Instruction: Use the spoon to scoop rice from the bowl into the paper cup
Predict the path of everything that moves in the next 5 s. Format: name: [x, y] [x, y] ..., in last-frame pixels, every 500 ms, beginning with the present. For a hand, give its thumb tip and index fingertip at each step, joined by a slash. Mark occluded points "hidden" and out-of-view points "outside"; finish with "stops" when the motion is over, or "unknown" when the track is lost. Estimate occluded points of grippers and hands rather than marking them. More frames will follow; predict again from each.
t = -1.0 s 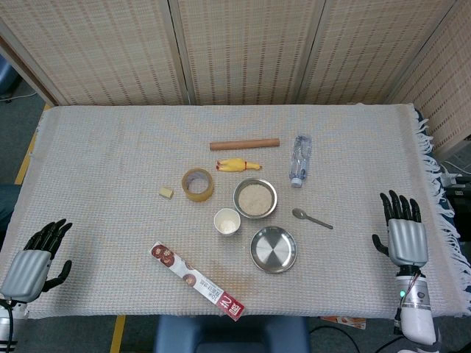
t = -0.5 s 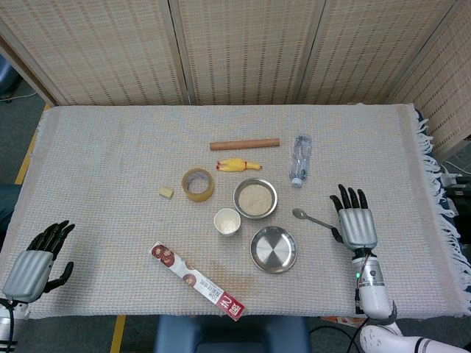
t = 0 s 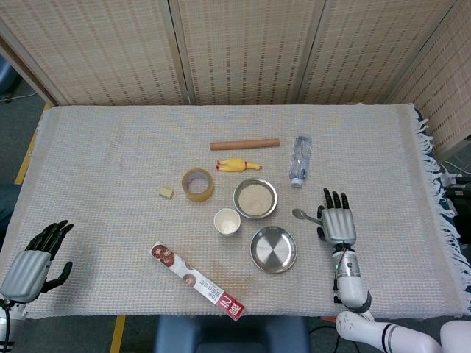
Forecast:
metal spoon: [311, 218] [311, 218] [311, 221] [311, 221] [311, 221] [311, 217] [312, 215] [310, 205] [289, 188] [274, 186] [272, 190]
right robot hand: [319, 229]/[320, 207] [314, 225]/[315, 206] [312, 224]/[312, 207] [312, 224]/[311, 208] [313, 223]/[311, 207] [313, 221]/[311, 205] [313, 219]/[312, 203] [311, 210]/[309, 194] [289, 193]/[284, 176] [270, 191]/[265, 175] [267, 194]/[263, 179]

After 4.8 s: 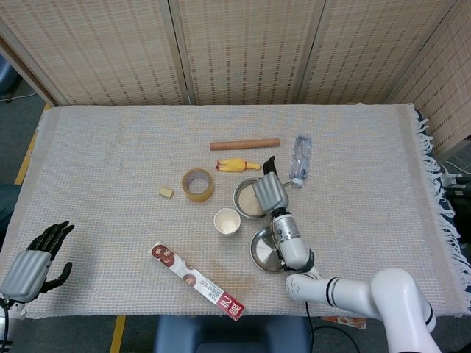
metal spoon: [273, 189] [270, 192] [269, 195] [272, 195] [267, 195] [253, 203] [243, 211] [241, 210] [237, 212] [238, 213] [249, 217]
right robot hand: [268, 193]/[263, 178] [266, 195]/[261, 180] [267, 198]/[263, 183] [274, 198]/[270, 183] [268, 199]/[264, 183] [254, 207]/[250, 190] [241, 214]/[236, 198] [235, 216]/[226, 204] [240, 218]/[235, 206] [243, 217]/[240, 206] [253, 220]/[248, 206]

